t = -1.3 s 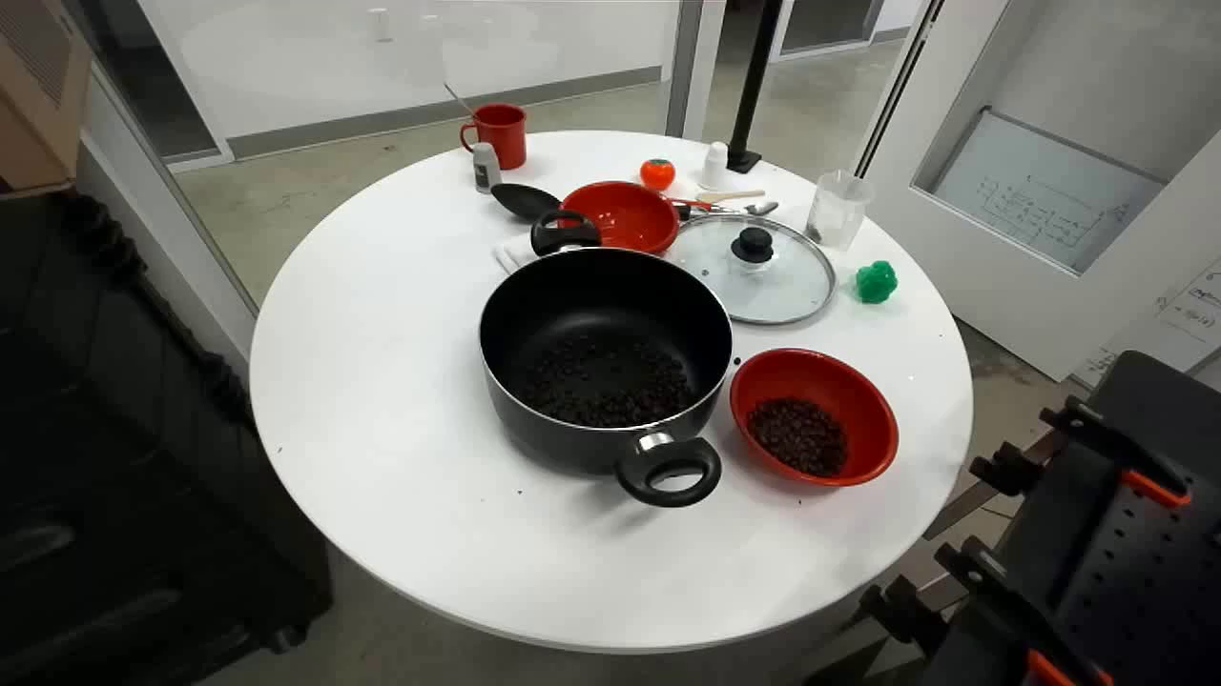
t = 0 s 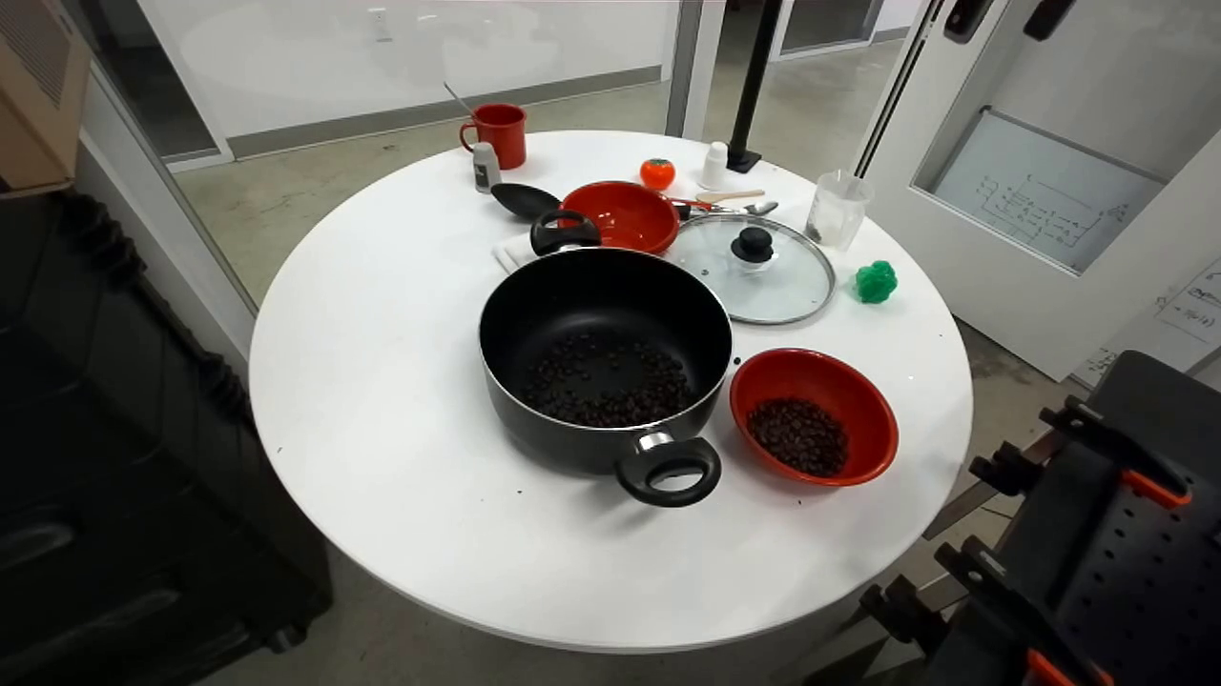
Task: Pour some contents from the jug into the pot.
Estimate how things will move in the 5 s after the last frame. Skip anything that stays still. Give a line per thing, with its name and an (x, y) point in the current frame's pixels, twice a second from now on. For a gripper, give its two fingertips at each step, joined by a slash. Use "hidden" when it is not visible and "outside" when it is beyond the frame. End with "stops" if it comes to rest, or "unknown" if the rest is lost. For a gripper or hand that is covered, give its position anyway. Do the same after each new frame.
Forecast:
clear plastic measuring jug: (836, 211) (836, 211) (836, 211) (836, 211) (836, 211) (835, 211) (833, 210) (826, 196) (816, 171) (819, 90) (824, 118)
gripper: (1030, 37)/(955, 43) (968, 108)/(897, 105) (923, 151)/(859, 156) (887, 159)/(825, 167) (895, 192)/(833, 200) (889, 205)/(829, 214) (867, 219)/(840, 223) (857, 214)/(838, 217) (847, 182)/(829, 185) (865, 82)/(847, 87) (881, 74)/(868, 84)

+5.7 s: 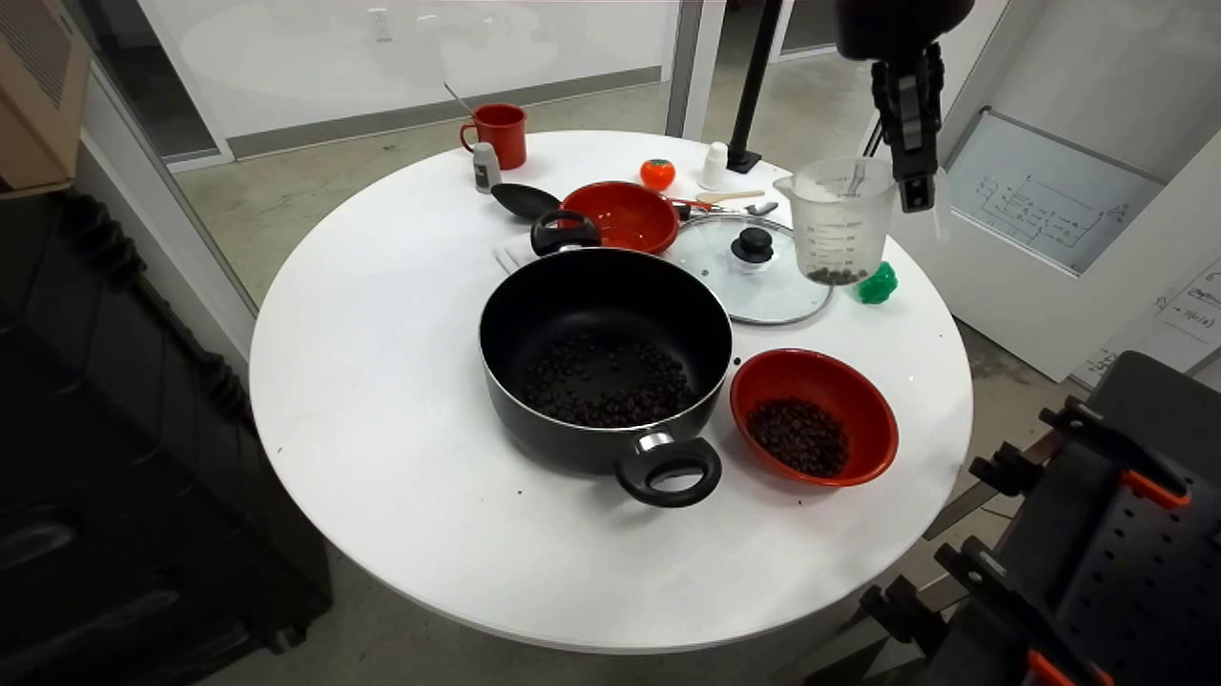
clear plastic measuring jug: (845, 221) (793, 260) (790, 263) (747, 254) (702, 229) hidden hidden (633, 158) (625, 143) (632, 120) (651, 97)
gripper: (913, 186)/(915, 205) (861, 223)/(867, 250) (860, 228)/(864, 256) (810, 231)/(809, 259) (767, 216)/(763, 245) (748, 195)/(744, 224) (714, 202)/(712, 232) (697, 157)/(696, 187) (678, 126)/(677, 156) (697, 100)/(695, 131) (718, 71)/(717, 101)

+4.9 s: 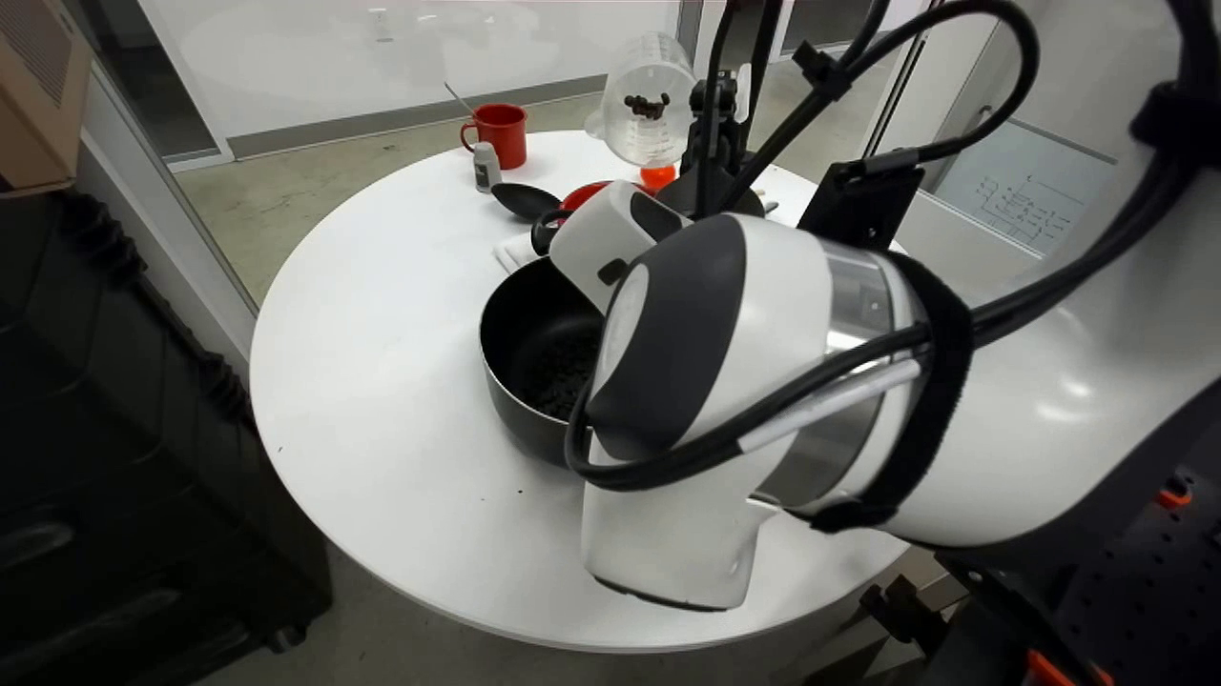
clear plastic measuring jug: (647, 103) (661, 82) (666, 71) (669, 64) (666, 53) (664, 48) (672, 62) (703, 70) (753, 57) (803, 44) (826, 61)
gripper: (713, 78)/(712, 109) (726, 59)/(725, 88) (731, 51)/(730, 80) (734, 44)/(733, 70) (732, 26)/(732, 52) (726, 17)/(726, 44) (732, 55)/(731, 82) (750, 67)/(744, 97) (792, 32)/(781, 62) outside/(855, 17) (863, 64)/(848, 78)

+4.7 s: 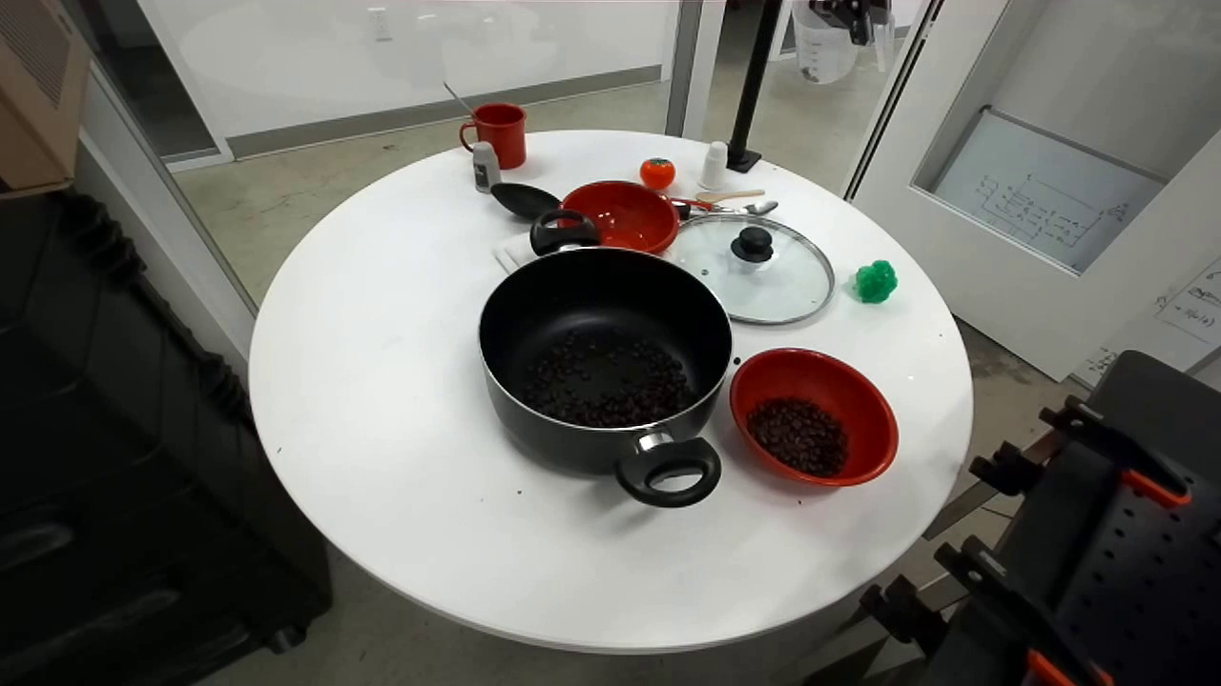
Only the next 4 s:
clear plastic measuring jug: (826, 38) (827, 82) (827, 125) (828, 167) (835, 181) (841, 195) (853, 198) (841, 200) (832, 198)
gripper: (879, 20)/(865, 39) (852, 103)/(838, 113) (866, 155)/(852, 163) (866, 169)/(852, 177) (862, 184)/(846, 192) (867, 160)/(824, 182) (865, 144)/(814, 169) (854, 132)/(803, 156) (841, 116)/(790, 139)

